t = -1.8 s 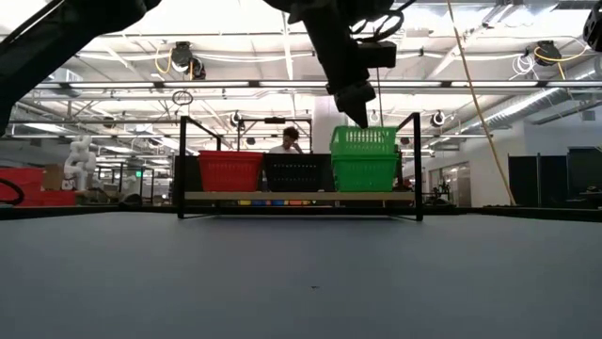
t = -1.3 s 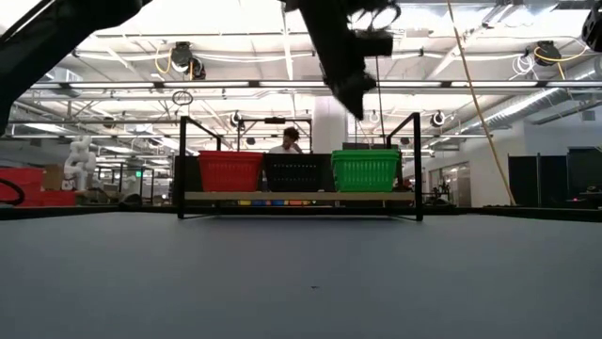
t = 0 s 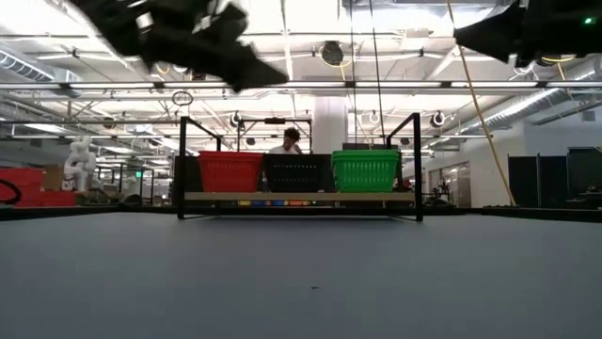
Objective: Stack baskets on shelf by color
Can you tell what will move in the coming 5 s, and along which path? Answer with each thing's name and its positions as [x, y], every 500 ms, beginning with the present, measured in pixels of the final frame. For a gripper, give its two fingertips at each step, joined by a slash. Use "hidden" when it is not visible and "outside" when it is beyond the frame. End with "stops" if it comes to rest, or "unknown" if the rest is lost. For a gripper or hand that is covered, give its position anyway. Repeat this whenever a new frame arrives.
left gripper: [289, 78]/[285, 81] [194, 65]/[193, 68] [165, 59]/[164, 62] [165, 56]/[164, 59] [165, 82]/[163, 84] [157, 108]/[155, 110] [159, 113]/[157, 116] [163, 90]/[161, 93] [151, 72]/[149, 74] [147, 68]/[145, 71] [149, 74]/[148, 77]
right gripper: [453, 32]/[455, 38] [456, 23]/[457, 28] [481, 16]/[482, 21] [466, 48]/[467, 53] [460, 58]/[461, 62] [466, 67]/[467, 71] stops

